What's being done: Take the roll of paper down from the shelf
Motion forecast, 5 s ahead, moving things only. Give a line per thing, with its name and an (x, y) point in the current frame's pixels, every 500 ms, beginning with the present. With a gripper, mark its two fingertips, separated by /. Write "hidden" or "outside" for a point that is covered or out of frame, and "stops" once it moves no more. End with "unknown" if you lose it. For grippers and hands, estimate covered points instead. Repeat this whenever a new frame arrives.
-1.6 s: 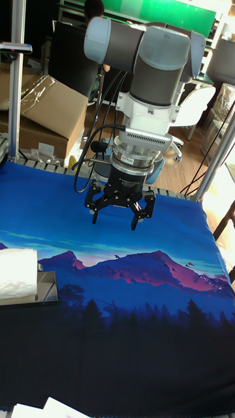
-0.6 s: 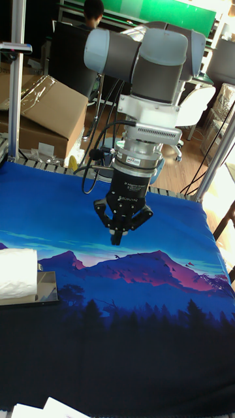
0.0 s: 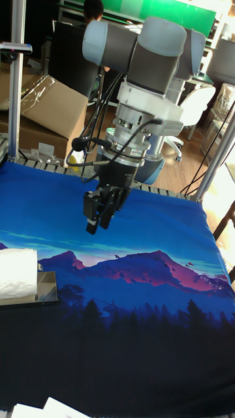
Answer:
black two-finger gripper: (90, 233)/(104, 228) (90, 239)/(96, 232) (88, 245)/(90, 237) (86, 246)/(88, 241) (82, 244)/(81, 232) (76, 240)/(69, 215) (50, 239)/(43, 215) (23, 238)/(18, 215) (20, 241)/(16, 217) (16, 244)/(13, 220) (13, 252)/(12, 228)

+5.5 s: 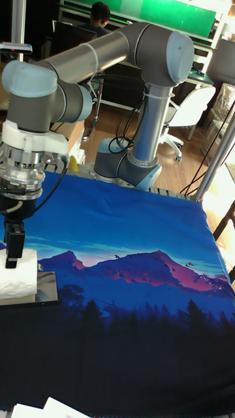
white paper roll: (13, 273) (14, 274) (17, 277) (21, 278) (26, 278) (35, 277) (43, 276) (49, 275) (48, 272) (47, 269) (49, 265)
shiny metal paper holder shelf: (21, 286) (21, 286) (21, 287) (21, 288) (21, 288) (21, 288) (22, 287) (21, 287) (20, 284) (19, 281) (18, 278)
black two-finger gripper: (11, 268)/(9, 243) (17, 277)/(15, 252) (22, 283)/(20, 259) (27, 286)/(25, 263) (33, 286)/(31, 263) (42, 284)/(43, 262) (51, 282)/(54, 260) (58, 280)/(63, 259) (56, 278)/(60, 259) (54, 277)/(57, 260) (55, 274)/(59, 260)

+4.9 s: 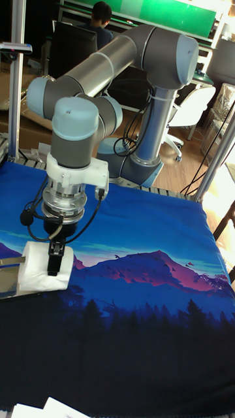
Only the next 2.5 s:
white paper roll: (46, 266) (63, 262) (77, 260) (84, 259) (86, 259) (86, 259)
black two-finger gripper: (52, 275)/(55, 260) (67, 271)/(71, 258) (77, 269)/(84, 255) (79, 270)/(95, 251) (76, 267)/(92, 250) (68, 258)/(75, 252)

